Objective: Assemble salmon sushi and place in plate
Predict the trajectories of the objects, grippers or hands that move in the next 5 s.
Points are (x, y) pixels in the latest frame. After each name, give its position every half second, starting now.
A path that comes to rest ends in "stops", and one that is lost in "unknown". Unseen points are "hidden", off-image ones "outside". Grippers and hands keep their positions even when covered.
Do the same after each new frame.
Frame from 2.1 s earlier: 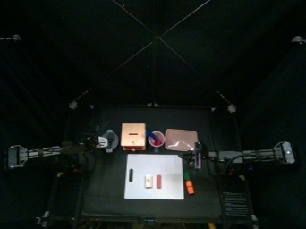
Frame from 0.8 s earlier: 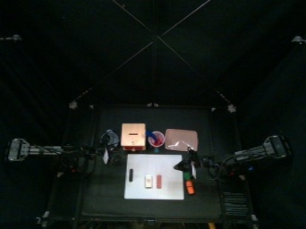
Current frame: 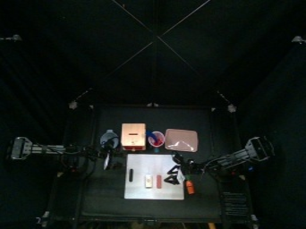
toy salmon slice: (159, 182) (159, 182) (159, 182) (159, 182) (159, 182) (159, 182) (159, 182) (157, 181) (151, 181) (149, 181) (149, 181)
robot's right gripper: (169, 178) (160, 178) (157, 171) (159, 170) (160, 177) (160, 179) (159, 181) (156, 181) (148, 179) stops

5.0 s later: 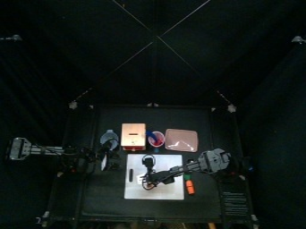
toy salmon slice: (149, 181) (149, 181) (149, 181) (149, 181) (149, 181) (149, 181) (149, 181) (149, 181) (149, 181) (153, 180) (162, 169)
robot's right gripper: (148, 180) (148, 180) (146, 178) (147, 180) (149, 180) (148, 181) (149, 179) (148, 180) (148, 181) (150, 177) (168, 165)

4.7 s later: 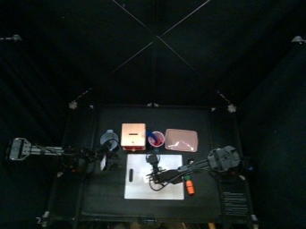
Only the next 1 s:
toy salmon slice: (156, 179) (166, 163) (176, 147)
robot's right gripper: (155, 174) (173, 158) (177, 142)

